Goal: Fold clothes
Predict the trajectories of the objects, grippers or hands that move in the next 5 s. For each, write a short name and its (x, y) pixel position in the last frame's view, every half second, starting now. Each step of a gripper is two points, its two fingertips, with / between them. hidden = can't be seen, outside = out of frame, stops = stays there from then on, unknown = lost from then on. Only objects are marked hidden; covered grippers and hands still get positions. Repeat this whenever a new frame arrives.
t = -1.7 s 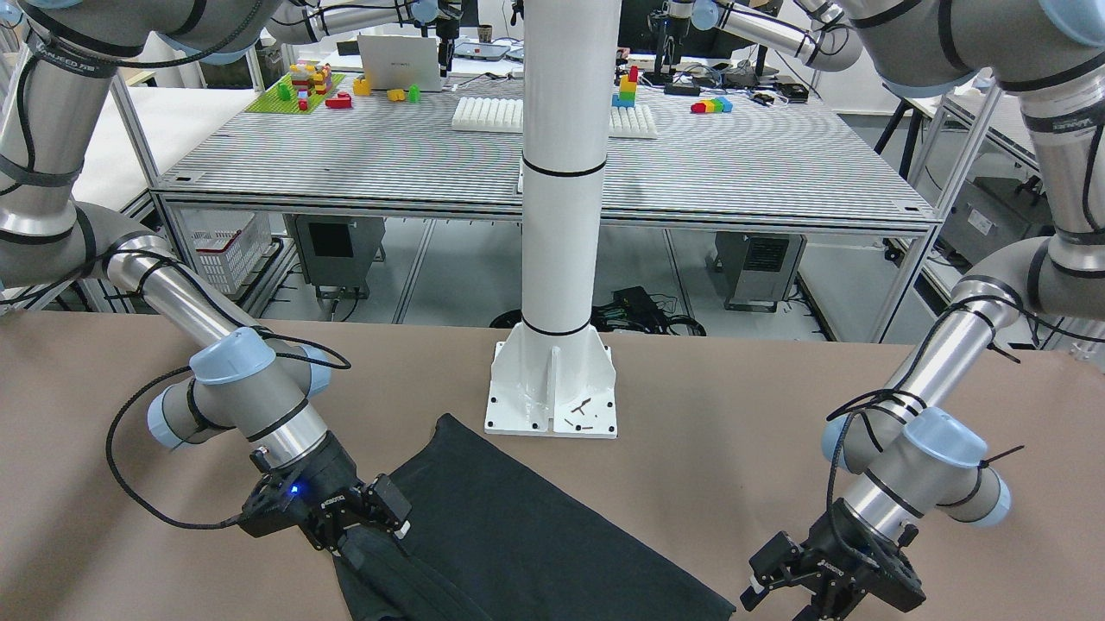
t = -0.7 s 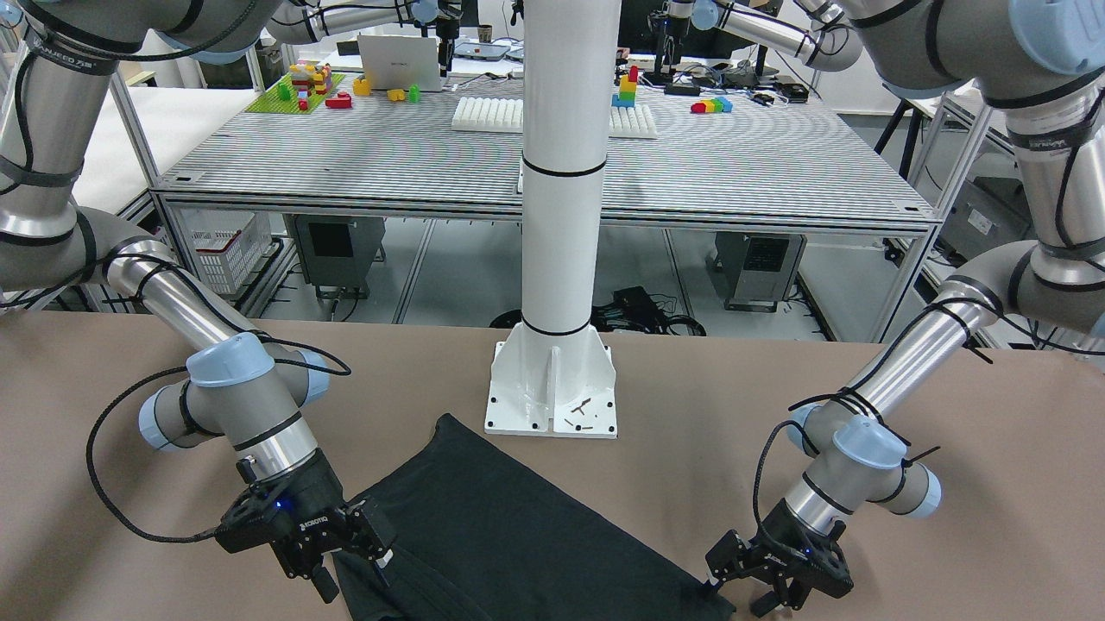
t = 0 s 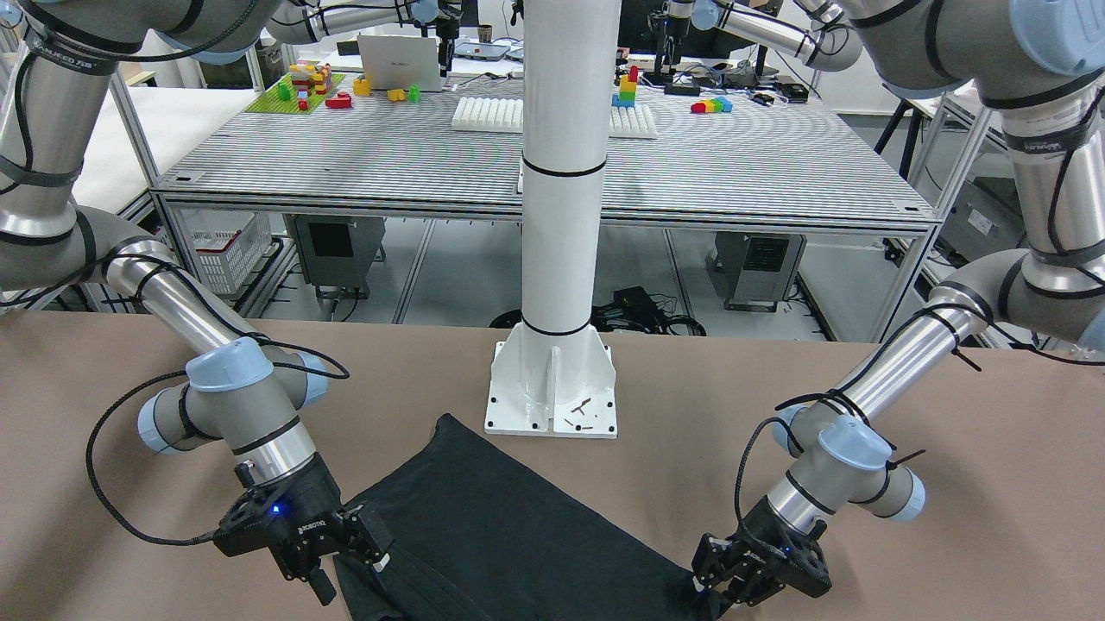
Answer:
black garment: (506, 549) (510, 550) (514, 552) (520, 558) (526, 565) stops
left gripper: (382, 564)/(328, 600) (381, 566)/(327, 602) (380, 569)/(326, 604) (385, 575)/(329, 601) (392, 583)/(333, 599) (414, 579)/(353, 599) (437, 574)/(373, 600) outside outside outside outside

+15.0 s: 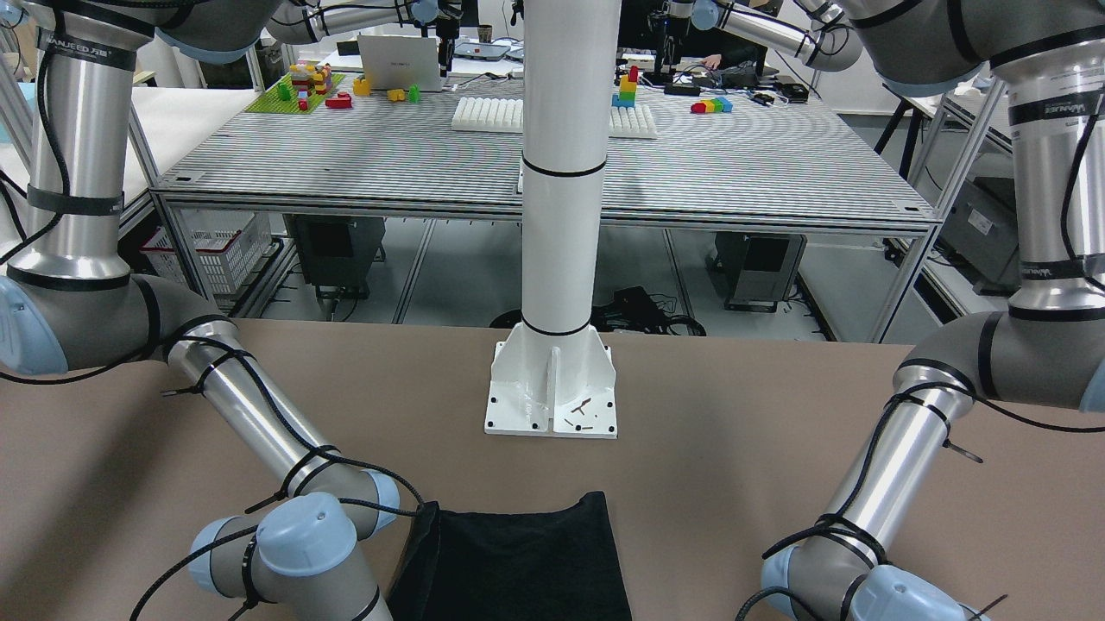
left gripper: outside outside outside outside (442, 583)/(383, 588) (448, 562)/(393, 566) (458, 532)/(407, 535) (459, 528)/(422, 531) (459, 530)/(438, 532) (459, 531)/(451, 533) (460, 532)/(452, 534)

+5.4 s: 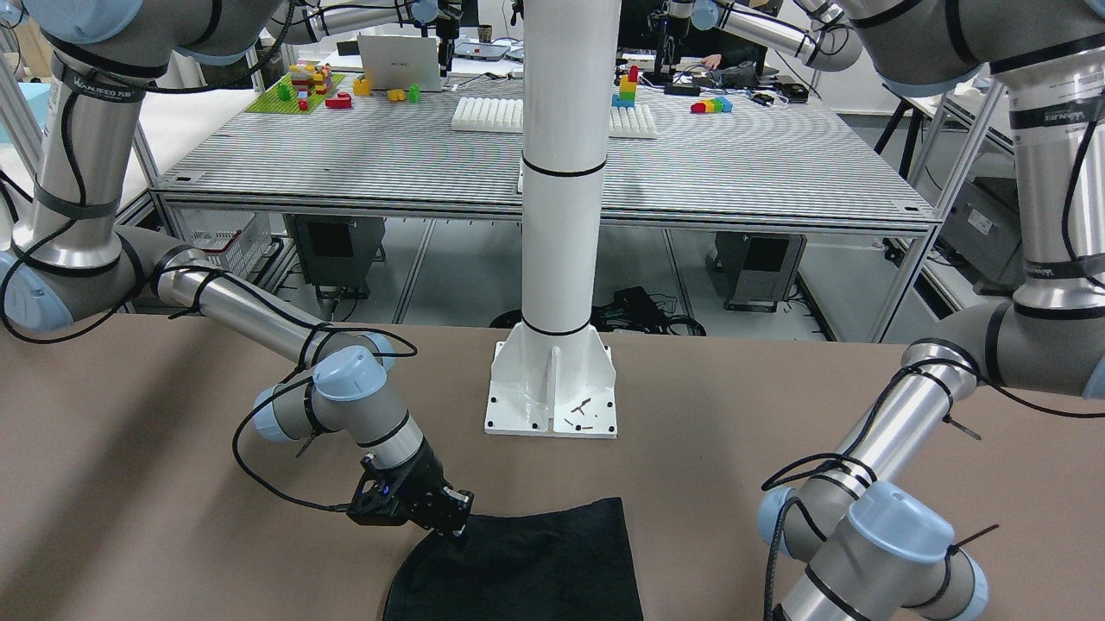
black garment: (521, 568) (520, 569) (519, 570) (518, 571) (516, 572) (514, 573) (513, 572) (513, 553) (514, 540) (515, 534) (514, 551)
left gripper: (461, 533)/(452, 535) (459, 533)/(450, 535) (458, 534)/(449, 535) (458, 535)/(449, 536) (456, 536)/(447, 538) (454, 538)/(445, 540) (451, 538)/(443, 540) (461, 493)/(454, 497) (470, 461)/(463, 466) (477, 450)/(470, 453) (472, 483)/(464, 486)
right gripper: outside (641, 576)/(689, 592) (626, 553)/(673, 572) (602, 513)/(645, 538) (600, 506)/(631, 526) (601, 502)/(618, 516) (599, 494)/(606, 499) (600, 463)/(607, 468) (603, 445)/(610, 451) (610, 451)/(616, 456) (618, 497)/(625, 502)

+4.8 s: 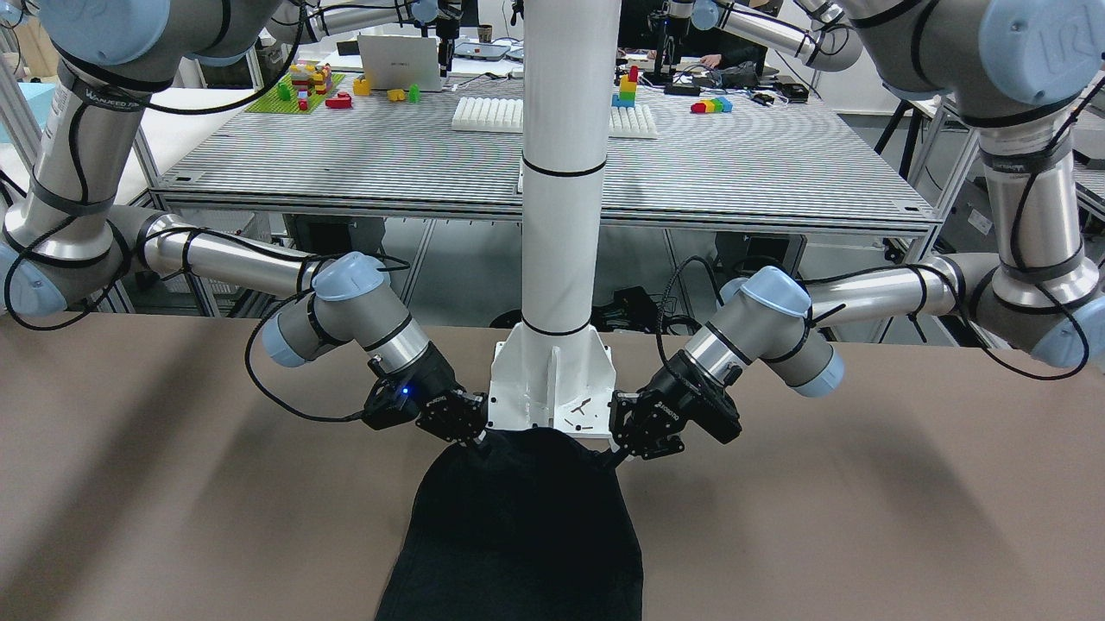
black garment: (516, 531) (512, 573) (510, 588) (510, 597) (508, 602) (505, 603) (502, 603) stops
left gripper: (480, 443)/(473, 447) (464, 527)/(454, 529) (456, 567)/(445, 570) (451, 596)/(439, 601) (447, 612)/(435, 619) outside outside outside outside outside outside
right gripper: (613, 454)/(620, 459) (623, 545)/(631, 550) outside outside outside outside outside outside outside outside outside

